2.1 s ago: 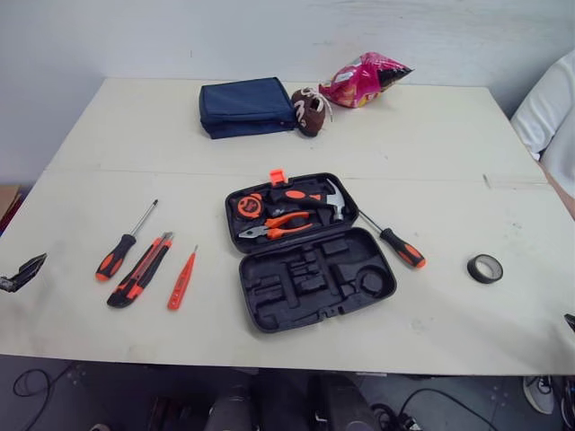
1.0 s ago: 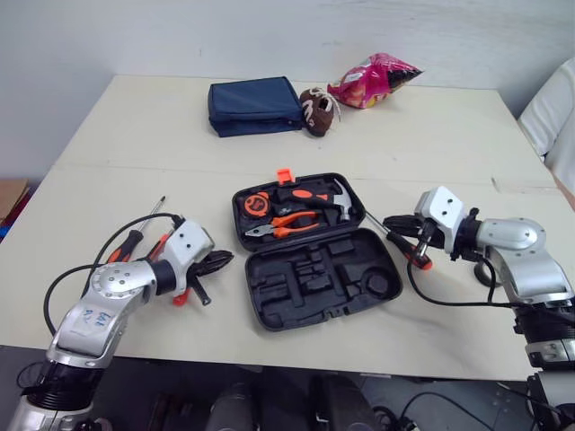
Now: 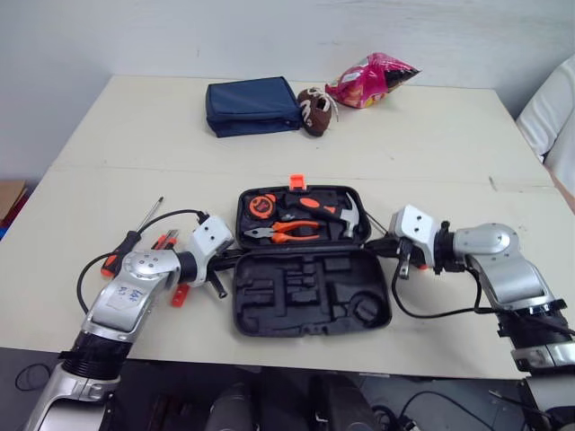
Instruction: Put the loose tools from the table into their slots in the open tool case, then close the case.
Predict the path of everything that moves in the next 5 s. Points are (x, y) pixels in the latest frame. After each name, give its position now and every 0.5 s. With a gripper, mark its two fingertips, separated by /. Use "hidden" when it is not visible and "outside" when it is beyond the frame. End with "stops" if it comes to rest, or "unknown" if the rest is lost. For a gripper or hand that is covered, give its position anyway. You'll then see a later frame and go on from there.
black tool case: (308, 262) (299, 286) stops
black and orange screwdriver: (128, 243) (130, 242) (129, 243) (123, 248) (126, 246) (135, 241) (129, 243) (129, 243) (127, 233) (180, 240) (267, 276)
left gripper: (249, 252)/(250, 257) (229, 263)/(230, 267) (187, 268)/(190, 272) outside (17, 245)/(47, 265) (95, 245)/(126, 261) (118, 236)/(149, 251) (115, 242)/(142, 253) (118, 242)/(135, 248) (165, 246)/(175, 256) (247, 274)/(246, 289)
right gripper: (365, 242)/(364, 247) (368, 275)/(368, 280) (443, 280)/(440, 289) (568, 288)/(550, 316) (514, 254)/(484, 288) (399, 235)/(383, 286) (392, 240)/(377, 293) (392, 243)/(378, 296) (389, 244)/(376, 297) (392, 252)/(381, 305) (394, 265)/(387, 317)

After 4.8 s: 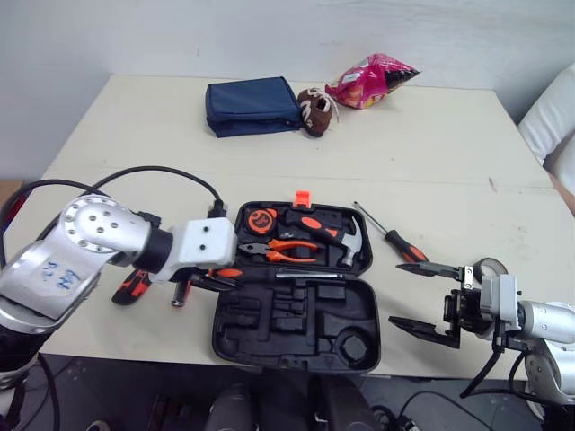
black and orange screwdriver: (263, 274) (272, 279) (280, 284) (282, 280) (283, 279) (286, 280) (288, 282) (284, 283) (280, 283) stops
left gripper: (243, 272)/(243, 287) (255, 276)/(252, 291) (267, 280)/(261, 295) (275, 272)/(270, 297) (277, 254)/(276, 287) (290, 273)/(289, 278) (276, 274)/(277, 281) (175, 265)/(193, 276) (75, 256)/(110, 271) (60, 248)/(96, 272) (171, 242)/(189, 283)
right gripper: (395, 266)/(388, 318) (393, 264)/(385, 317) (391, 262)/(382, 315) (397, 257)/(384, 309) (401, 254)/(387, 304) (404, 260)/(389, 310) (406, 268)/(391, 315) outside outside outside outside

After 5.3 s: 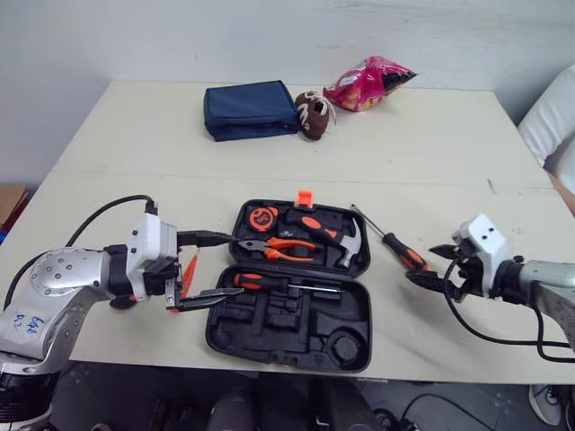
black and orange screwdriver: (395, 245) (395, 244) (380, 233) (317, 290) (318, 300) (317, 302) stops
left gripper: (238, 239)/(244, 290) (246, 247)/(254, 299) (234, 242)/(238, 301) (205, 268)/(207, 325) (202, 271)/(203, 327) (200, 272)/(201, 327) (200, 270)/(203, 325) (203, 267)/(207, 321) (205, 265)/(210, 318) (114, 258)/(128, 299) (0, 250)/(25, 276)
right gripper: (429, 250)/(405, 275) (412, 242)/(397, 255) (395, 231)/(383, 248) (334, 279)/(329, 299) (338, 287)/(334, 308) (339, 287)/(343, 310) (331, 289)/(337, 309) (316, 292)/(320, 307) (302, 296)/(303, 304) (422, 286)/(409, 303) (573, 274)/(546, 302)

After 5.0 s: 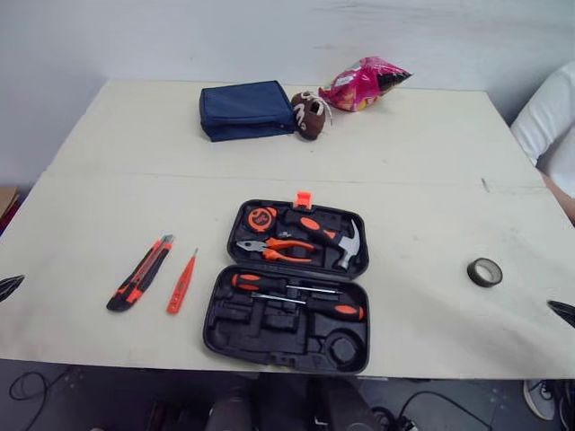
orange voltage tester pen: (181, 283) (174, 287) (178, 285) (182, 283) (191, 282) (208, 284) (225, 287) (240, 292) (252, 300) (258, 305) (255, 305)
orange and black utility knife: (140, 274) (132, 279) (137, 276) (141, 273) (145, 270) (149, 269) (152, 267) (153, 267) (148, 269) stops
left gripper: (0, 250)/(25, 276) (9, 254)/(46, 282) (73, 263)/(108, 287) (138, 273)/(171, 292) (183, 279)/(211, 296) (201, 280)/(216, 298) (218, 281)/(222, 301) (234, 285)/(231, 305) (247, 293)/(244, 310) (254, 298)/(251, 315) (250, 297)/(247, 318)
right gripper: (573, 274)/(546, 302) (534, 259)/(504, 294) (481, 252)/(459, 294) (428, 245)/(415, 294) (395, 242)/(387, 296) (391, 246)/(384, 300) (387, 250)/(380, 305) (385, 257)/(379, 312) (388, 269)/(383, 323) stops

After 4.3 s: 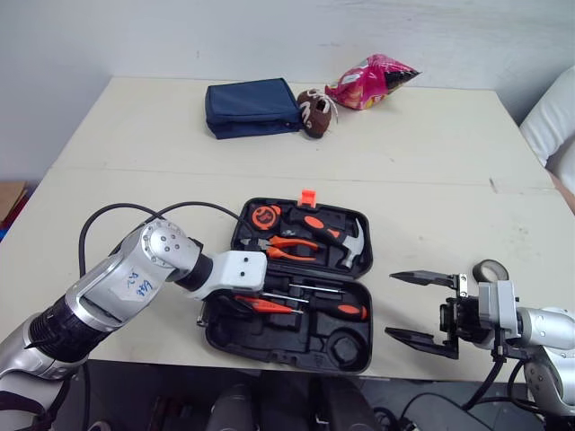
left gripper: (255, 298)/(252, 313) (252, 298)/(248, 317) (248, 297)/(244, 320) (255, 298)/(252, 315) (261, 298)/(259, 309) (244, 292)/(247, 301) (130, 263)/(155, 279) (45, 240)/(88, 262) (77, 249)/(116, 267) (110, 257)/(145, 272) (138, 263)/(167, 276)
right gripper: (389, 276)/(385, 330) (388, 273)/(383, 327) (386, 270)/(381, 324) (389, 272)/(383, 324) (391, 274)/(385, 325) (411, 278)/(405, 325) (502, 288)/(498, 324) (562, 293)/(559, 322) (495, 276)/(491, 315) (428, 259)/(423, 308) (374, 244)/(368, 301)

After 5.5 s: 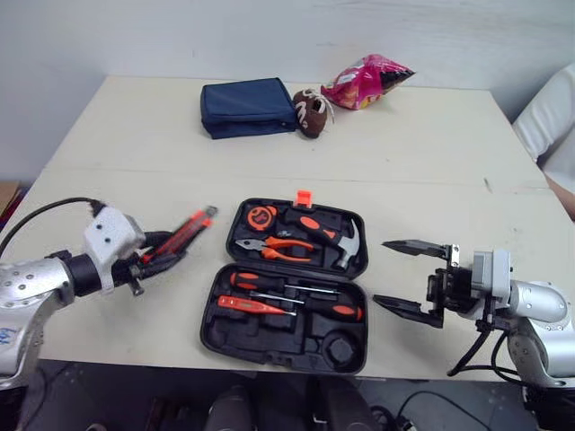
orange and black utility knife: (171, 245) (246, 327) (266, 337) (278, 335) (274, 334) (275, 335) (275, 336) (274, 336) stops
left gripper: (175, 233)/(185, 254) (246, 320)/(243, 344) (257, 330)/(251, 349) (278, 316)/(270, 348) (272, 305)/(257, 333) (281, 322)/(279, 329) (266, 316)/(264, 323) (171, 262)/(190, 279) (155, 233)/(182, 264) (228, 240)/(245, 286) (272, 245)/(282, 299)
right gripper: (382, 243)/(372, 297) (392, 270)/(386, 321) (398, 283)/(393, 335) (394, 279)/(389, 332) (395, 279)/(389, 331) (396, 277)/(388, 328) (419, 277)/(405, 325) (516, 291)/(499, 326) (551, 291)/(534, 320) (512, 275)/(494, 306) (488, 266)/(471, 298)

